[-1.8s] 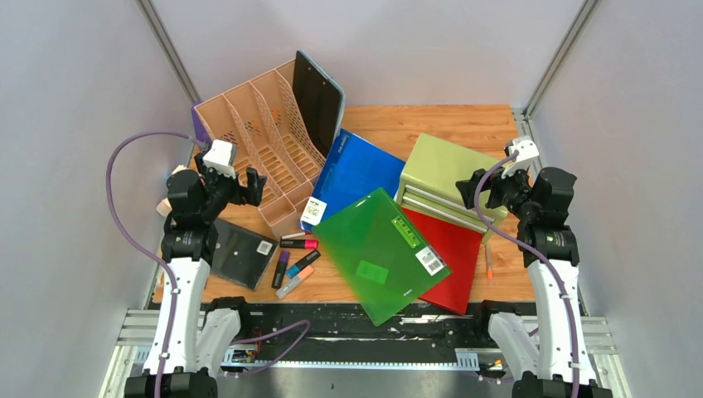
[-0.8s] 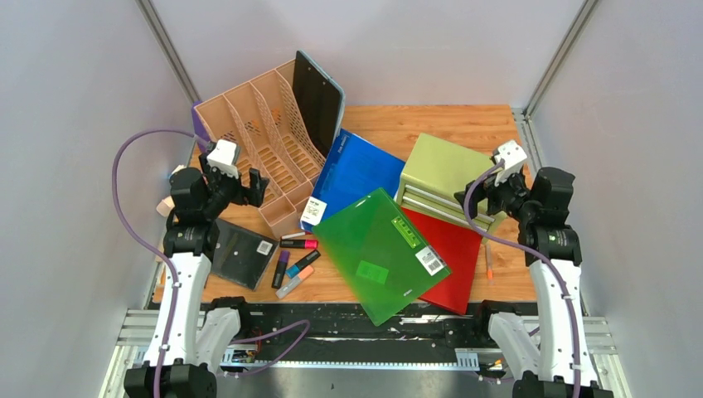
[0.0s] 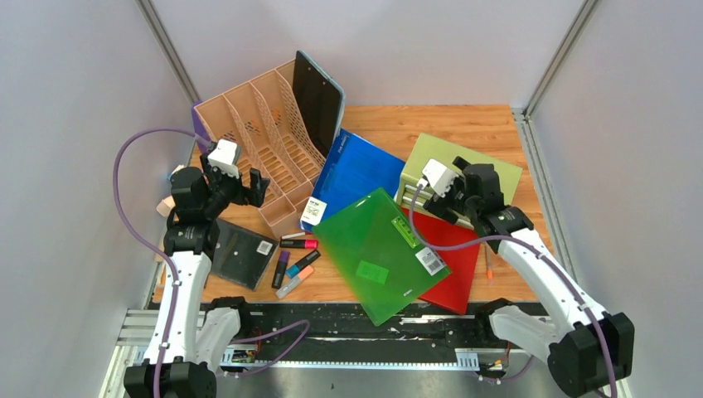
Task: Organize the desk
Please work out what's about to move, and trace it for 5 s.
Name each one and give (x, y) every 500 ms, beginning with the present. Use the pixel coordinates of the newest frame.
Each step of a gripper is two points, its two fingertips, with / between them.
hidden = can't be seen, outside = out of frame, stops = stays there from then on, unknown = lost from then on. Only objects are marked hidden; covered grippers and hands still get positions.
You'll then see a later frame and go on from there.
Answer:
olive green drawer box: (458, 183) (470, 168) (481, 155) (485, 151) stops
translucent green folder: (381, 255) (384, 260) (387, 264) (388, 265) (388, 265) (388, 265) (388, 265) (392, 263) (396, 258) (399, 254) (403, 244)
blue folder: (354, 191) (358, 198) (362, 203) stops
robot's left gripper: (237, 169)/(268, 179) (239, 169)/(269, 179) (240, 172)/(270, 182) (242, 173)/(272, 183) (267, 178)/(291, 195) (292, 192)/(310, 217) (325, 231)/(326, 263) (337, 235)/(333, 265) (339, 231)/(334, 260) (336, 227)/(333, 256) (336, 215)/(338, 246)
robot's right gripper: (444, 204)/(465, 175) (458, 184)/(478, 162) (478, 173)/(495, 151) (476, 165)/(498, 140) (403, 211)/(419, 182) (386, 220)/(400, 202) (379, 217)/(392, 203) (377, 217)/(389, 205) (380, 206)/(386, 199) (393, 191)/(394, 191) (402, 182)/(403, 182)

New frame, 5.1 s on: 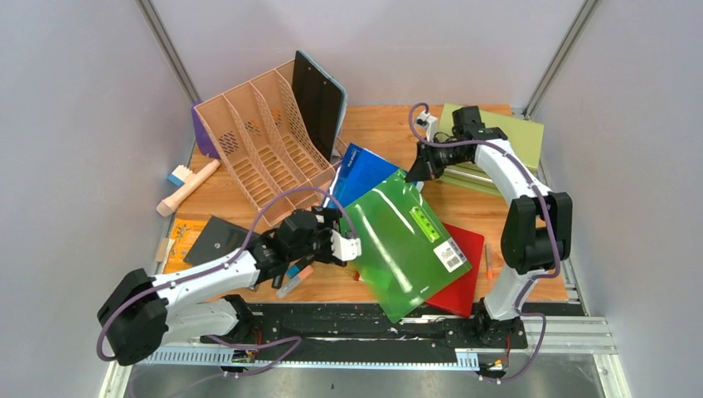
translucent green folder: (403, 242) (413, 219) (416, 213) (412, 214) (408, 219) (406, 219) (393, 200) (381, 192) (376, 173) (348, 114) (314, 95)
robot's left gripper: (337, 211)/(340, 242) (347, 192)/(352, 226) (332, 206)/(333, 239) (364, 149)/(374, 183) (383, 159)/(385, 189) (386, 188)/(386, 188) (372, 176)/(372, 176) (368, 171)/(368, 171) (348, 143)/(349, 163) (223, 78)/(252, 95) (226, 94)/(254, 104)
robot's right gripper: (405, 180)/(406, 179) (416, 157)/(416, 156) (421, 148)/(422, 147) (418, 151)/(418, 150) (418, 160)/(419, 160) (417, 161)/(418, 158) (414, 172)/(423, 145) (389, 179)/(392, 166) (385, 156)/(385, 154) (367, 94)/(367, 93) (329, 79)/(330, 78)

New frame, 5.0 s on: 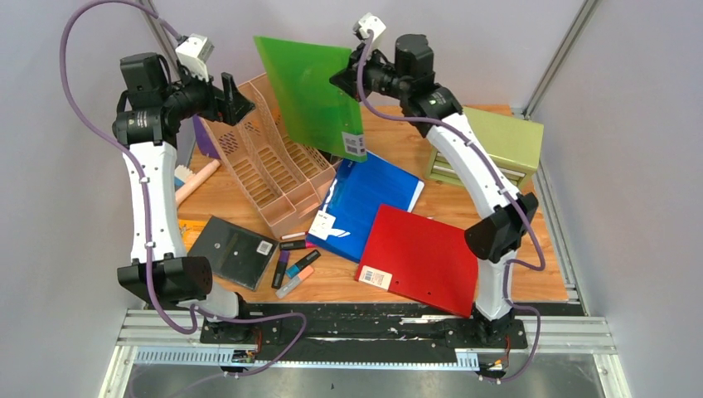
translucent green folder: (315, 96) (299, 85) (295, 91) (286, 88) (285, 91) (285, 94) (285, 95) (285, 93) (286, 99) (287, 108) (288, 109)
blue folder: (364, 204) (364, 204) (364, 204) (367, 207) (383, 219) stops
robot's left gripper: (226, 93)/(254, 104) (223, 100)/(252, 112) (223, 104)/(252, 118) (228, 108)/(257, 122) (231, 108)/(259, 122) (234, 111)/(261, 124) (236, 109)/(262, 122) (237, 109)/(263, 123) (238, 113)/(264, 126) (238, 114)/(264, 127) (262, 145)/(284, 164)
robot's right gripper: (332, 79)/(333, 78) (316, 69)/(318, 68) (309, 78)/(310, 78) (302, 82)/(303, 81) (300, 90)/(302, 89) (302, 90)/(304, 90) (297, 91)/(299, 90) (296, 89)/(298, 88) (297, 97)/(298, 97) (282, 112)/(312, 97) (330, 122)/(355, 100)

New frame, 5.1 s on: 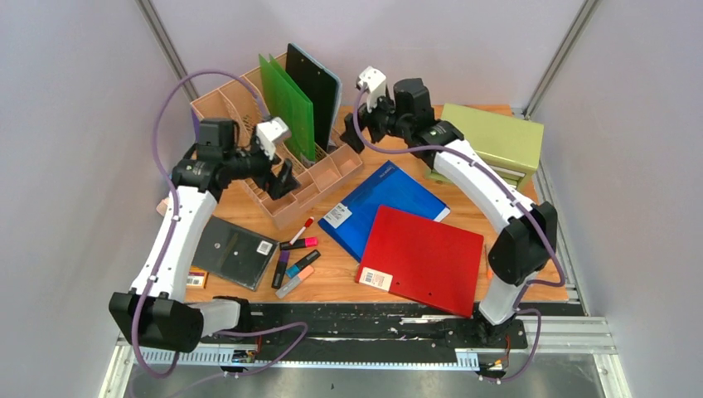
red folder: (422, 258) (422, 258) (423, 259) (425, 261) (427, 261) (427, 261) (435, 263) (458, 270) (476, 270) stops
robot's left gripper: (280, 161)/(299, 184) (301, 174)/(316, 198) (285, 171)/(306, 190) (278, 172)/(300, 189) (298, 181)/(317, 198) (284, 176)/(307, 192) (271, 173)/(296, 187) (276, 174)/(300, 188) (304, 184)/(323, 202) (323, 198)/(339, 213) (329, 204)/(345, 217)
robot's right gripper: (341, 137)/(363, 115) (377, 218)/(391, 196) (358, 251)/(366, 226) (373, 258)/(378, 236) (398, 255)/(404, 233) (358, 253)/(364, 226) (366, 285)/(366, 258) (393, 279)/(392, 256) (404, 258)/(411, 236) (396, 244)/(406, 227) (399, 244)/(411, 228)

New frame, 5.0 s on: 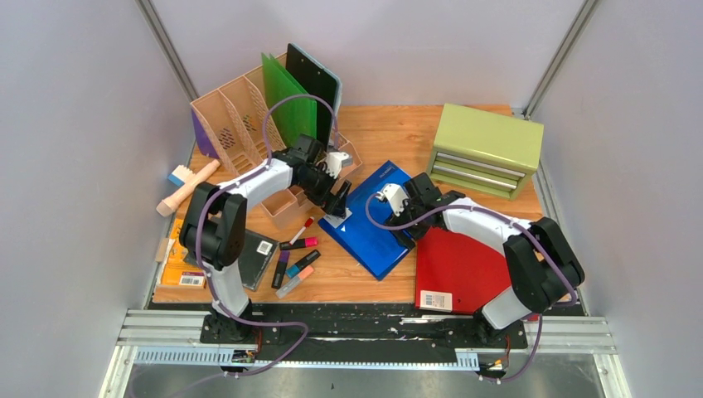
red folder: (476, 270) (476, 270) (477, 270) (479, 271) (483, 272) (484, 272) (491, 273) (498, 273) stops
robot's left gripper: (329, 204)/(346, 217) (333, 205)/(351, 219) (340, 209)/(358, 222) (347, 219)/(360, 228) (350, 222)/(363, 229) (344, 219)/(359, 228) (343, 218)/(359, 227) (343, 218)/(359, 226) (336, 212)/(353, 221) (333, 210)/(350, 219) (340, 215)/(355, 221)
robot's right gripper: (399, 244)/(411, 228) (400, 246)/(411, 232) (397, 239)/(406, 228) (393, 230)/(399, 223) (392, 227)/(398, 221) (416, 227)/(425, 221) (438, 220)/(446, 216) (442, 222)/(448, 219) (426, 220)/(432, 216) (424, 220)/(430, 216) (424, 220)/(426, 219)

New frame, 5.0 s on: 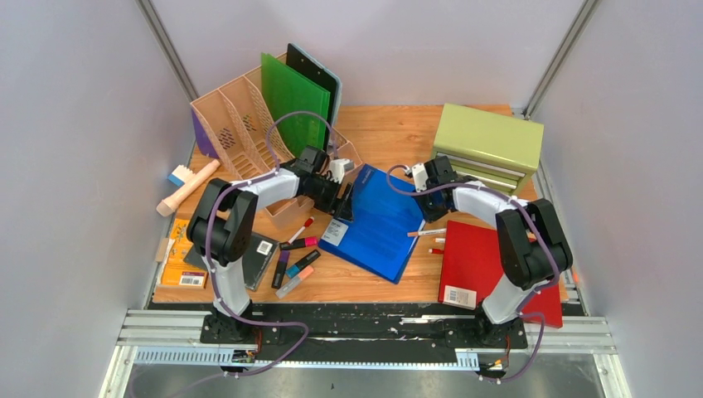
blue folder: (378, 222) (378, 222) (374, 217) (364, 209) (353, 168) (349, 102) (348, 97) (347, 92) (347, 89) (358, 99) (361, 96)
robot's left gripper: (340, 215)/(355, 221) (343, 215)/(357, 218) (356, 213)/(366, 214) (350, 211)/(353, 212) (337, 182)/(339, 184) (325, 100)/(329, 104) (323, 42)/(327, 46) (329, 75)/(331, 79) (337, 96)/(339, 100) (351, 110)/(352, 114) (356, 114)/(357, 117)
robot's right gripper: (424, 220)/(426, 219) (424, 219)/(426, 218) (414, 212)/(415, 211) (407, 216)/(410, 214) (397, 169)/(416, 156) (406, 122)/(430, 109) (405, 89)/(429, 80) (423, 77)/(438, 79) (417, 90)/(425, 99) (413, 96)/(417, 106) (412, 107)/(412, 109)

